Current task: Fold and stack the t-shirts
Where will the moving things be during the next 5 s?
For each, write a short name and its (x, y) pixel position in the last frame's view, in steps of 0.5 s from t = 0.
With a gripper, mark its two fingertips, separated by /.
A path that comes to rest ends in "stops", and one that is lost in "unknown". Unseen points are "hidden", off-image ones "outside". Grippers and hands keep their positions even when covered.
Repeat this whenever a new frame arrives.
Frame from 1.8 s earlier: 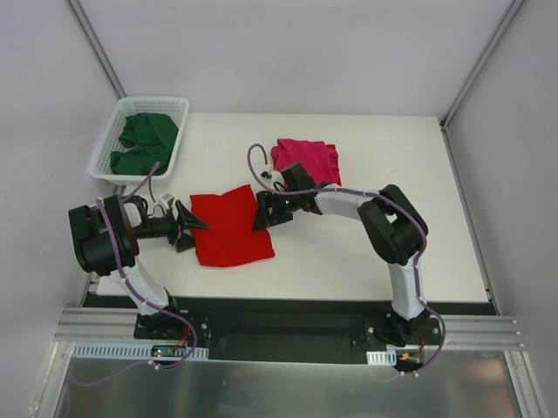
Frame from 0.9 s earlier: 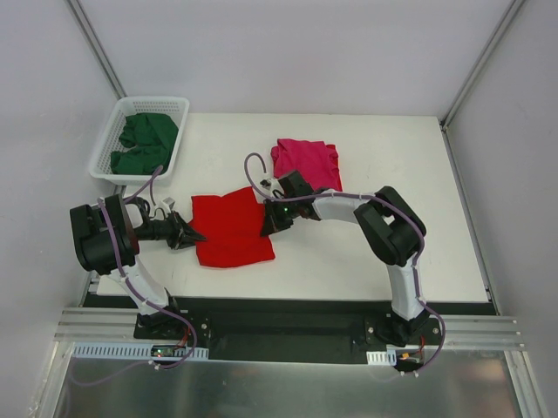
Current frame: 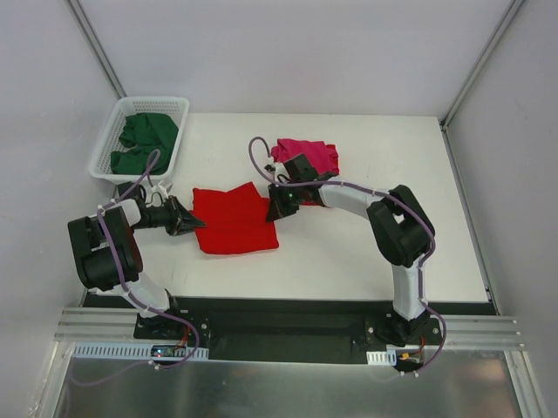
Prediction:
folded red t-shirt: (234, 220) (236, 220) (236, 214) (236, 208) (237, 199) (240, 181) (256, 163) (276, 156) (297, 152) (309, 156) (311, 162)
robot's left gripper: (204, 224)/(204, 223) (209, 223)/(209, 222) (209, 210)/(210, 209) (209, 202)/(209, 201) (207, 195)/(208, 195) (208, 178)/(209, 177) (225, 159)/(226, 158) (248, 149)/(249, 149) (271, 146)/(272, 146) (280, 150)/(281, 150) (282, 157)/(283, 157)
robot's right gripper: (268, 220)/(268, 220) (270, 219)/(270, 219) (268, 215)/(268, 215) (267, 207)/(267, 207) (268, 192)/(268, 192) (273, 173)/(273, 173) (290, 152)/(290, 152) (314, 145)/(314, 145) (339, 145)/(339, 145) (345, 146)/(345, 146) (344, 155)/(344, 155)

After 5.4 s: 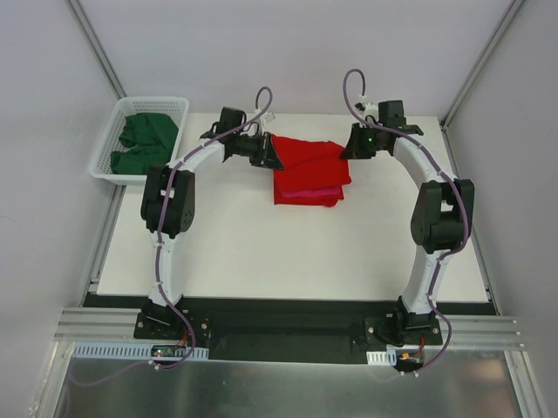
robot's left gripper: (284, 167)/(285, 167) (276, 175)/(290, 175) (275, 190)/(288, 189) (280, 181)/(294, 181) (289, 183)/(292, 184) (290, 184)/(291, 184) (288, 189)/(289, 189) (286, 191)/(287, 191) (273, 183)/(288, 190) (263, 159)/(281, 171) (227, 154)/(249, 163)
robot's right gripper: (342, 157)/(342, 157) (331, 175)/(352, 174) (332, 182)/(352, 180) (328, 185)/(345, 185) (334, 184)/(336, 184) (334, 180)/(335, 181) (334, 182)/(335, 182) (328, 189)/(342, 188) (332, 186)/(353, 180) (319, 172)/(339, 164) (306, 169)/(324, 156)

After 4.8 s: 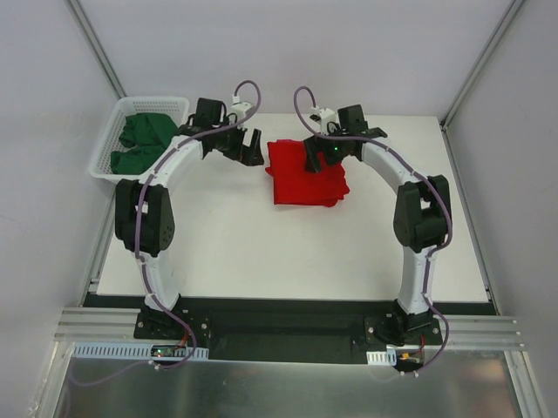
folded red t-shirt: (307, 172) (307, 172) (307, 172) (307, 172) (307, 172) (307, 173) (315, 168) (330, 159) (332, 161) (330, 166) (328, 172)
folded pink t-shirt: (307, 168) (307, 168) (307, 168) (307, 168) hidden hidden hidden (334, 153) (332, 157) (330, 162) (327, 168)
folded red t-shirt: (308, 175) (308, 175) (308, 175) (308, 175) (308, 175) (308, 175) (316, 170) (331, 161) (333, 162) (331, 168) (329, 174)
robot's left gripper: (244, 151)/(264, 161) (226, 159)/(248, 169) (225, 164)/(247, 174) (207, 166)/(232, 175) (183, 175)/(210, 185) (184, 184)/(211, 194) (184, 187)/(211, 197) (185, 189)/(211, 198) (186, 189)/(212, 199) stops
robot's right gripper: (306, 169)/(325, 158) (304, 173)/(321, 160) (316, 163)/(336, 147) (304, 160)/(323, 144) (287, 170)/(303, 154) (279, 189)/(292, 171) (287, 183)/(302, 165) (315, 163)/(336, 150) (322, 135)/(346, 129) (331, 149)/(355, 143) (329, 175)/(352, 169)

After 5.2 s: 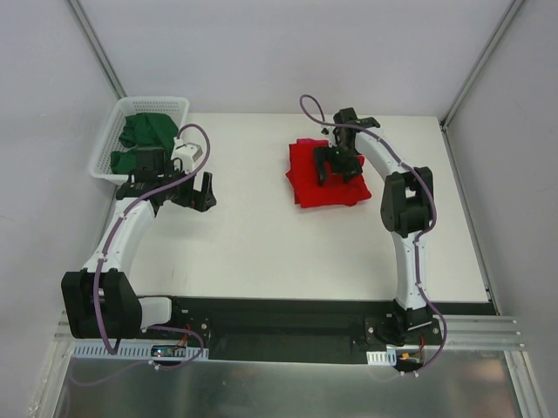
folded red t-shirt: (327, 174) (316, 179) (312, 181) (312, 181) (312, 181) (312, 181) (315, 181) (327, 191) (327, 201) (323, 202) (321, 202)
folded pink t-shirt: (326, 170) (317, 175) (314, 178) (314, 178) (314, 178) (314, 178) (316, 178) (331, 190) (332, 201) (329, 202) (326, 204)
folded red t-shirt: (328, 176) (317, 181) (312, 183) (312, 183) (312, 183) (312, 183) (315, 183) (328, 193) (328, 203) (325, 204) (322, 205)
robot's left gripper: (190, 191)/(216, 201) (189, 188)/(215, 199) (189, 189)/(215, 199) (190, 191)/(215, 201) (191, 194)/(216, 204) (191, 195)/(216, 205) (191, 195)/(216, 205) (193, 196)/(217, 207) (191, 197)/(216, 208) (194, 197)/(218, 208) (214, 191)/(237, 202)
robot's right gripper: (320, 186)/(343, 183) (299, 181)/(320, 190) (309, 156)/(328, 142) (337, 187)/(342, 162) (330, 168)/(334, 142) (327, 192)/(330, 169) (326, 198)/(333, 178) (332, 209)/(350, 198) (314, 213)/(337, 217) (309, 181)/(332, 188) (345, 205)/(366, 203)

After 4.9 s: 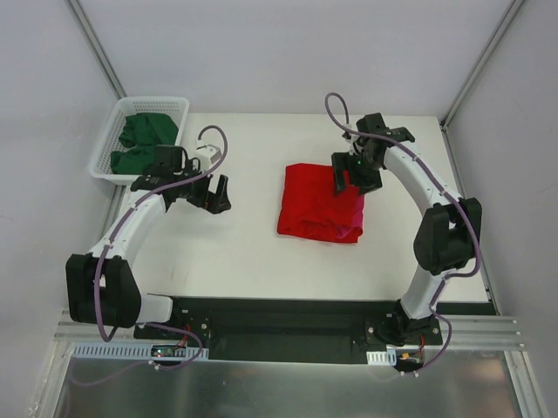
robot's left gripper: (208, 193)/(231, 205) (229, 186)/(250, 191) (245, 181)/(264, 182) stops
robot's right gripper: (335, 195)/(358, 194) (346, 200)/(365, 198) (343, 192)/(359, 191) (341, 198)/(354, 197) (347, 197)/(347, 197) (355, 192)/(355, 192) (359, 198)/(359, 198) (363, 201)/(363, 201) (362, 206)/(362, 206) (358, 201)/(379, 200) (332, 179)/(356, 172)

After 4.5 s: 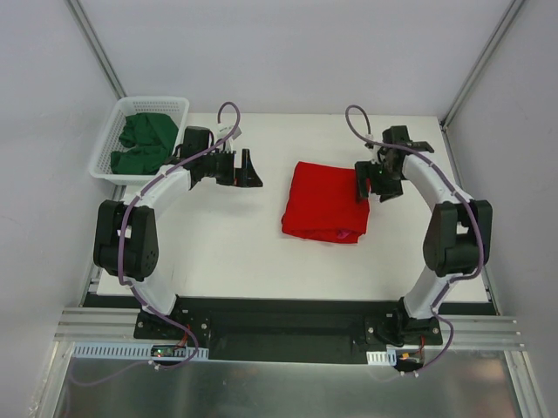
folded red t-shirt: (326, 201) (326, 201) (326, 201) (326, 201) (326, 202) (326, 200) (342, 206) (370, 216) (378, 217) stops
folded pink t-shirt: (326, 204) (326, 204) (326, 204) (326, 204) (326, 204) (327, 201) (344, 207) (372, 217) (380, 220) stops
folded red t-shirt: (322, 205) (322, 205) (322, 205) (322, 205) (322, 205) (324, 203) (341, 209) (369, 218) (377, 221) stops
robot's left gripper: (244, 180)/(263, 183) (243, 179)/(262, 182) (185, 168)/(206, 165) (168, 177)/(192, 178) (162, 183)/(187, 182) (163, 187)/(188, 187) (164, 189)/(189, 189) (166, 190)/(190, 190) (167, 190)/(191, 190) (169, 194)/(193, 194) (170, 196)/(193, 196)
robot's right gripper: (358, 201)/(379, 200) (332, 179)/(356, 172) (318, 198)/(340, 183) (322, 200)/(345, 185) (321, 208)/(343, 193) (318, 209)/(338, 195) (334, 211)/(355, 198) (365, 227)/(383, 210) (380, 204)/(401, 186) (399, 195)/(422, 186) (403, 184)/(419, 179)

